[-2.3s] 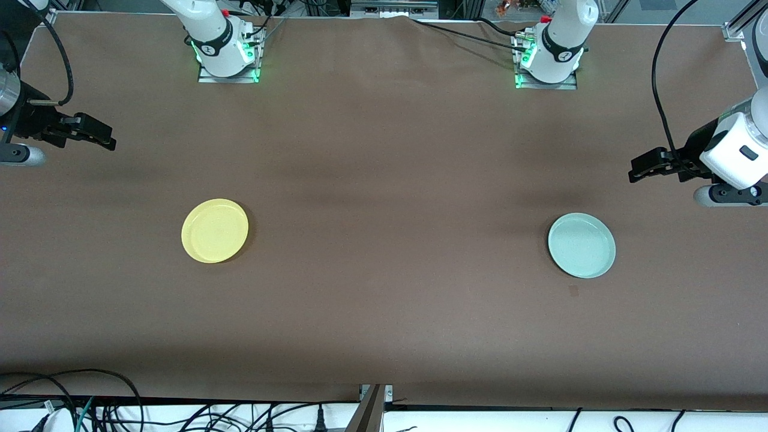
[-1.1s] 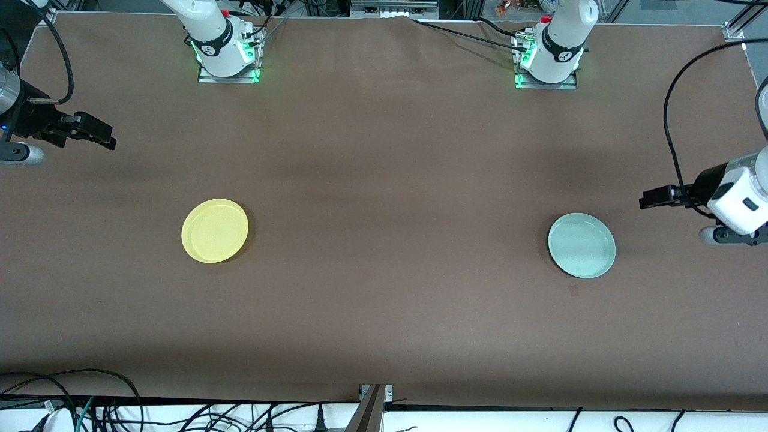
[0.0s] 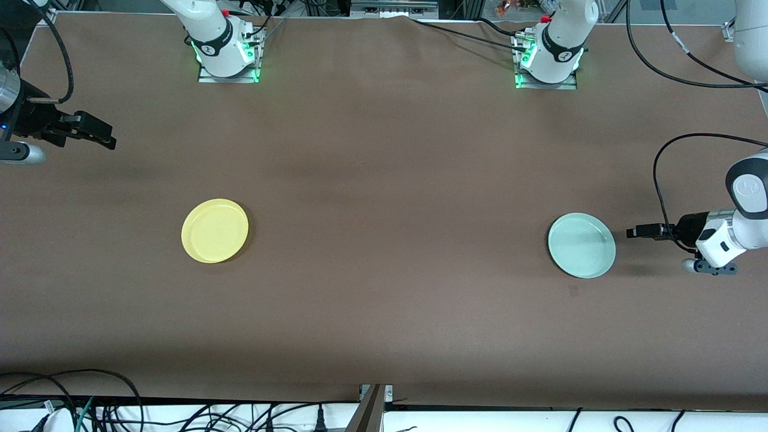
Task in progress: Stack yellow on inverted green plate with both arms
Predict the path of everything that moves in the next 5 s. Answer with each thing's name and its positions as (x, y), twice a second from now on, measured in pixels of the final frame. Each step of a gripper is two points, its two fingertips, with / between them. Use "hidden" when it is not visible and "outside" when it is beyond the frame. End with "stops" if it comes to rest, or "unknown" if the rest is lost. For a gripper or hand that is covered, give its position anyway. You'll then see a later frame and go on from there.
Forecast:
pale green plate: (582, 245) (582, 245) (582, 245) (581, 244) (579, 243) (576, 246) (563, 258) (537, 269) (511, 282) (484, 282) (453, 260)
robot's left gripper: (628, 234)/(654, 237) (612, 236)/(635, 239) (608, 232)/(628, 235) (606, 238)/(619, 240) (608, 240)/(611, 241) (607, 246)/(608, 246) (600, 268)/(601, 268) (580, 281)/(581, 282) (551, 292)/(552, 292) (513, 284)/(514, 284) (466, 245)/(467, 245)

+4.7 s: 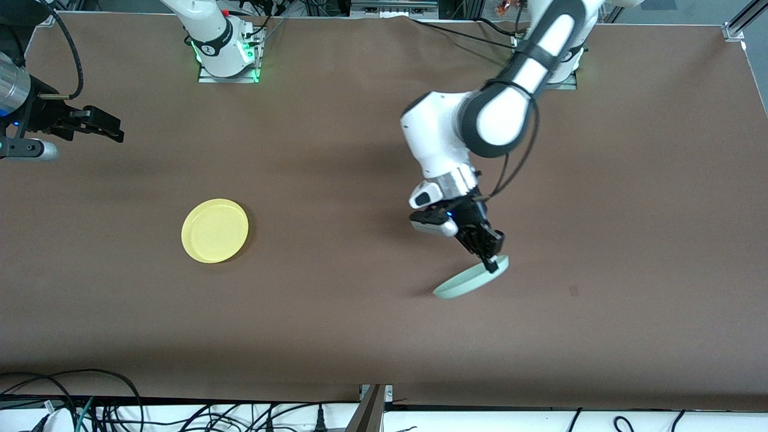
pale green plate: (472, 277) (443, 251) (433, 240) (423, 229) (407, 217) (397, 219) (400, 226) stops
robot's left gripper: (492, 269)/(493, 269) (459, 237)/(460, 237) (448, 224)/(448, 224) (435, 213)/(439, 211) (402, 192)/(425, 190) (375, 190)/(405, 189) (363, 190)/(395, 186) (401, 208)/(437, 200) (503, 214)/(544, 202) (593, 207)/(637, 201) (643, 192)/(688, 186)

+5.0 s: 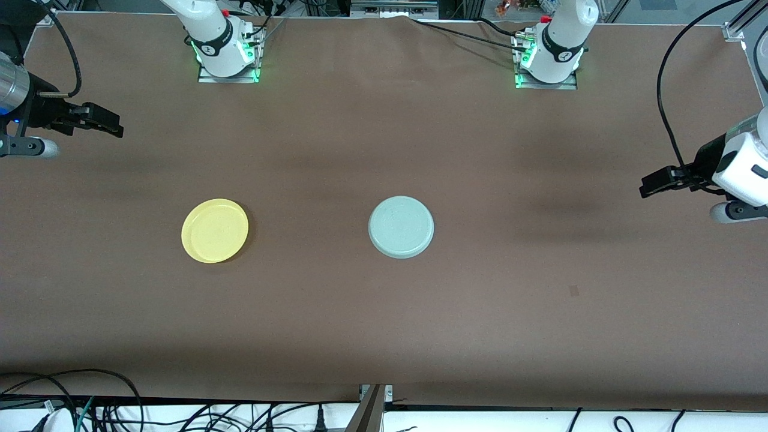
yellow plate: (215, 230) (215, 230) (215, 230) (215, 230) (215, 230) (214, 231) (213, 235) (250, 217) (347, 219) (386, 216) (404, 215)
robot's right gripper: (74, 131)/(119, 133) (74, 131)/(119, 133) (85, 134)/(129, 136) (126, 190)/(163, 192) (157, 213)/(186, 217) (175, 225)/(188, 228) (183, 227)/(184, 227) (205, 217)/(206, 217) (310, 221)/(311, 221) (358, 223)/(359, 222) (371, 220)/(372, 220)

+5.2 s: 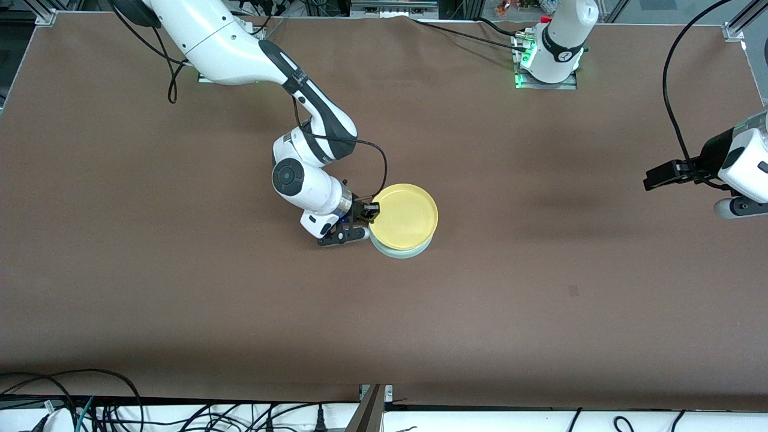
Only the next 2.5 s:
robot's right gripper: (370, 221)/(371, 221) (362, 226)/(380, 222) (279, 221)/(315, 217) (166, 188)/(209, 189) (91, 149)/(136, 154) (54, 145)/(100, 151)

